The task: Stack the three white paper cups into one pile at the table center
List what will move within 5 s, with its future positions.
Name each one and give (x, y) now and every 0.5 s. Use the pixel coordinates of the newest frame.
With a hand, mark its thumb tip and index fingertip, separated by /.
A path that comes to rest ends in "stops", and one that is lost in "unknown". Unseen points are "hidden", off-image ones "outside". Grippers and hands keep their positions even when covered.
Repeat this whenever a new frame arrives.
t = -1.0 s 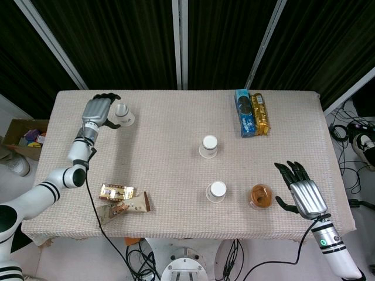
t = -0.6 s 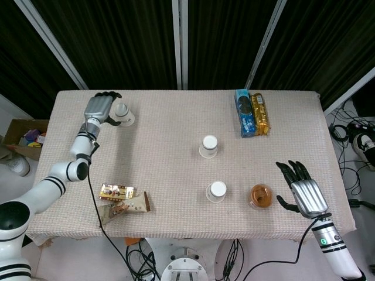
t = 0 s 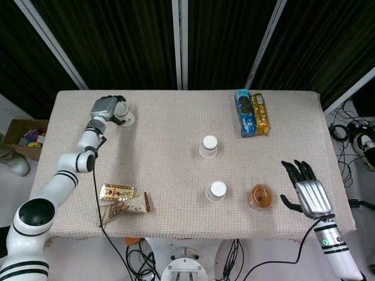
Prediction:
white paper cup: (124, 115) (131, 121) (153, 140) (172, 160) (176, 164) stops
white paper cup: (209, 146) (209, 146) (209, 146) (209, 146) (209, 146) (209, 146) (208, 146) (208, 146) (195, 150) (176, 156) (175, 160)
left robot hand: (125, 122)/(125, 100) (134, 124)/(134, 112) (154, 144)/(157, 130) (172, 165)/(179, 152) (167, 167)/(181, 141) (114, 168)/(120, 138) (105, 179)/(110, 149) (104, 181)/(108, 151) (99, 184)/(102, 153) (95, 185)/(97, 154) (94, 187)/(97, 156)
right robot hand: (281, 195)/(281, 162) (281, 196)/(282, 162) (280, 198)/(279, 164) (282, 200)/(282, 166) (278, 198)/(277, 164) (251, 174)/(244, 142) (224, 157)/(215, 130) (211, 152)/(204, 134) (200, 155)/(190, 139) (180, 161)/(169, 145) (181, 166)/(167, 149)

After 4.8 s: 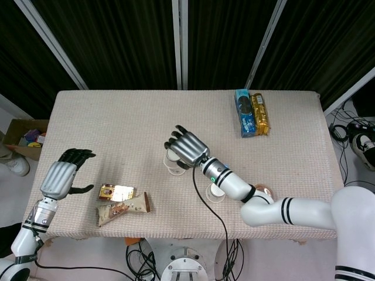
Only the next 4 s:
white paper cup: (173, 157) (178, 163) stops
white paper cup: (216, 191) (216, 191) (216, 191) (216, 191) (211, 183) (187, 160) (178, 158) (179, 161) (180, 162)
left robot hand: (93, 186)/(96, 155) (96, 187)/(98, 156) (96, 188)/(98, 158) (95, 190)/(98, 159) (91, 192)/(93, 161) (90, 192)/(91, 161) (89, 193)/(89, 162) stops
right robot hand: (177, 162)/(165, 147) (186, 171)/(169, 152) (220, 187)/(199, 158) (225, 200)/(204, 173) (217, 191)/(203, 174) (193, 166)/(182, 151) (183, 164)/(170, 149) (182, 167)/(170, 153) (187, 169)/(170, 150)

